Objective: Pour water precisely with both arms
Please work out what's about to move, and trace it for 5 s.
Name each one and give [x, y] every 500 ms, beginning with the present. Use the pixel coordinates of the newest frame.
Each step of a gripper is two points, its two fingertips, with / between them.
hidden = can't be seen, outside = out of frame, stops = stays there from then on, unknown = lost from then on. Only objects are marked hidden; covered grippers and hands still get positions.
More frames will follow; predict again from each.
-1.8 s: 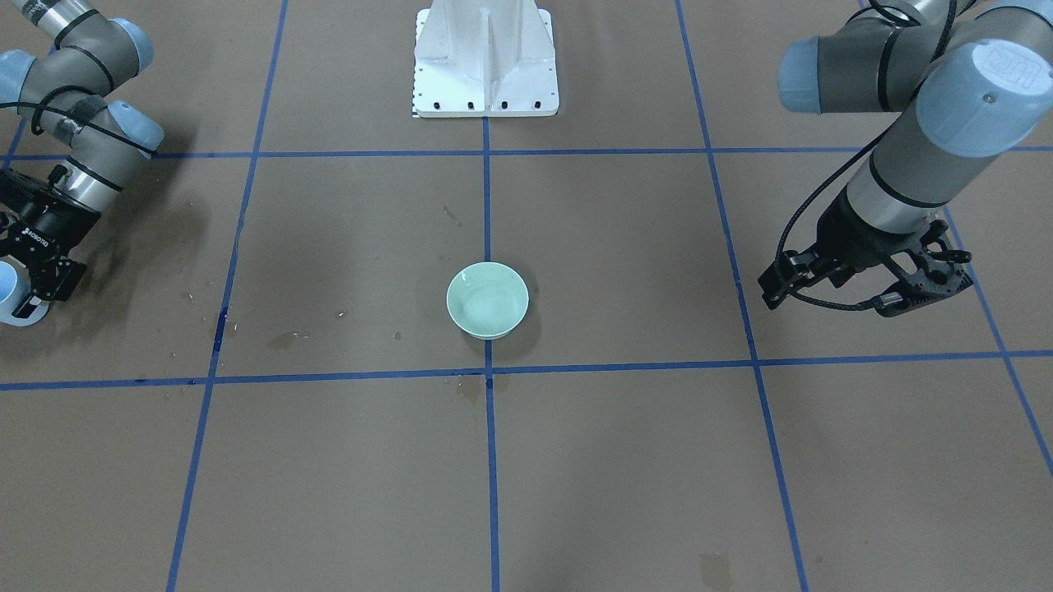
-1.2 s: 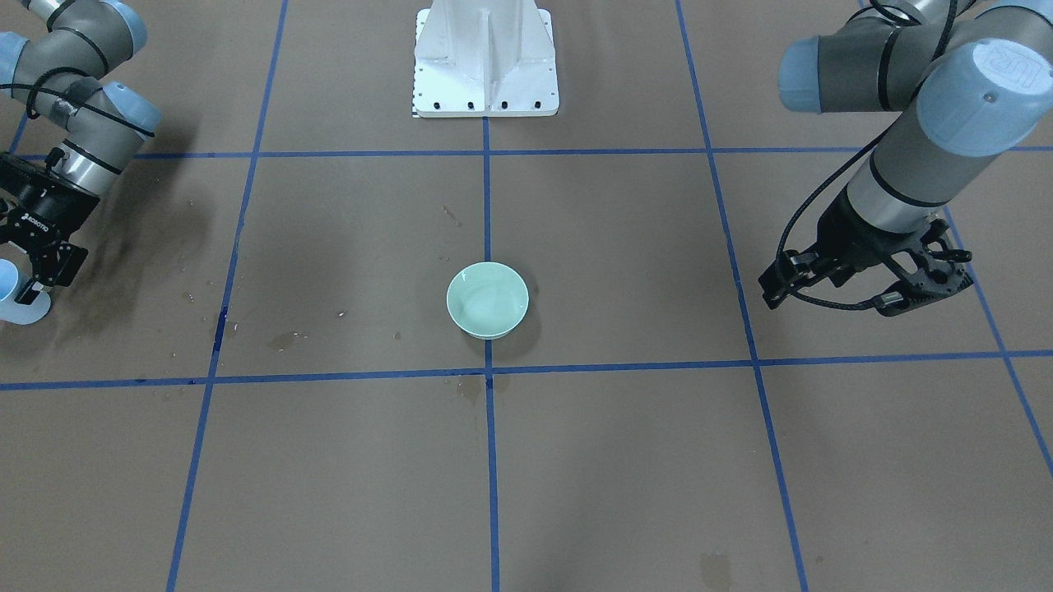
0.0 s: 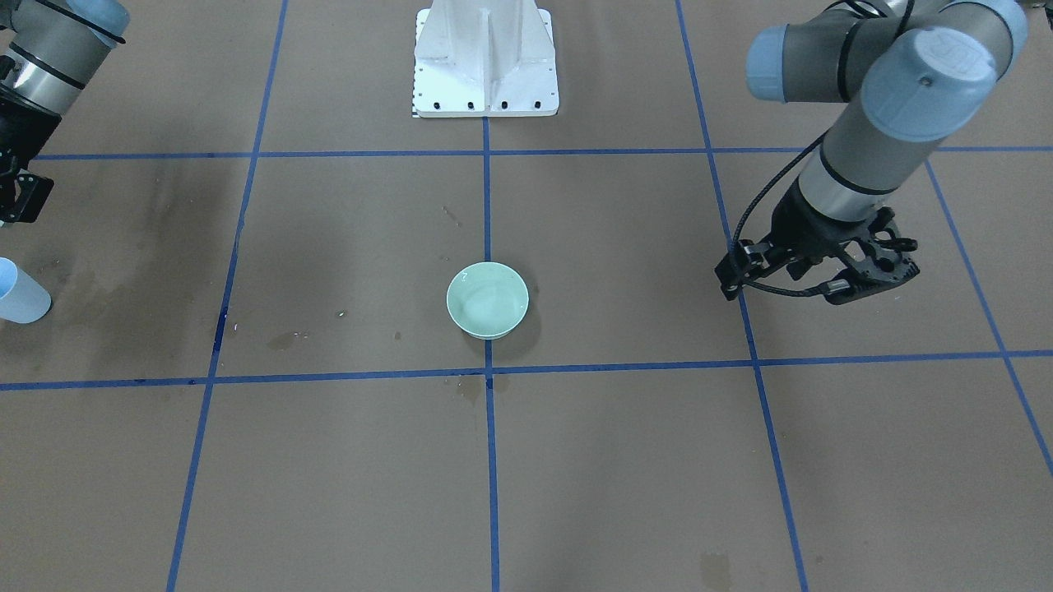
pale green bowl: [487, 301] [487, 301] [487, 301] [487, 301] [487, 301] [487, 301] [481, 297] [537, 294] [622, 292] [703, 287] [765, 276]
robot's left gripper: [793, 275]/[732, 293] [702, 266]/[643, 279] [629, 274]/[574, 279] [571, 282]/[516, 286] [549, 294]/[499, 299] [536, 292]/[500, 296] [519, 293]/[513, 293] [516, 282]/[514, 282] [595, 278]/[593, 278] [759, 291]/[758, 291] [872, 274]/[870, 274]

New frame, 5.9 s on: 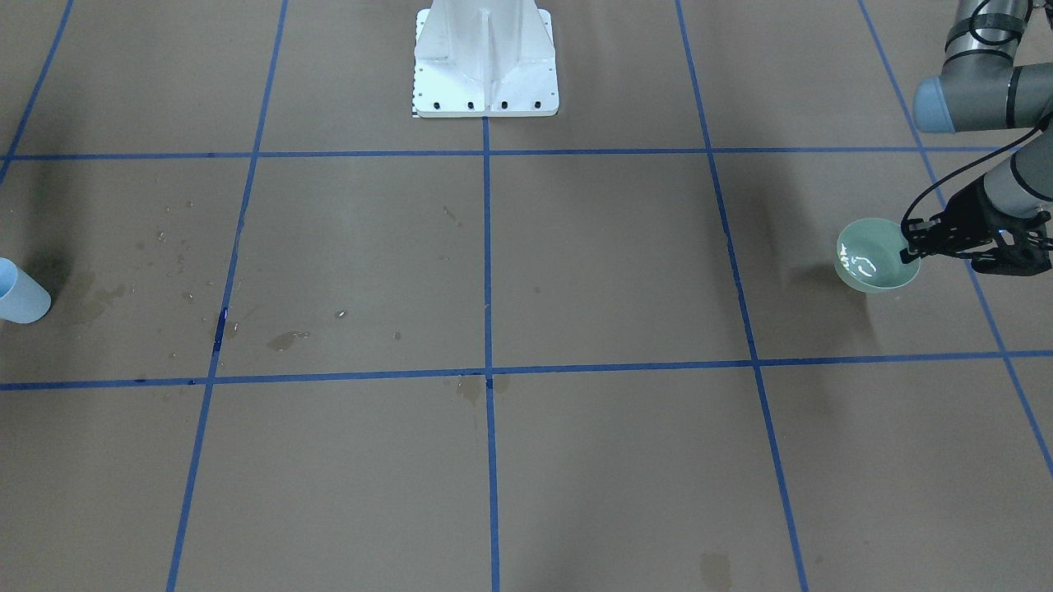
robot's left gripper: [905, 258]/[904, 258] [908, 260]/[907, 259] [911, 262]/[910, 262] [914, 263]/[907, 262] [935, 262]/[888, 259] [953, 249]/[896, 247] outside/[987, 240] outside outside stops

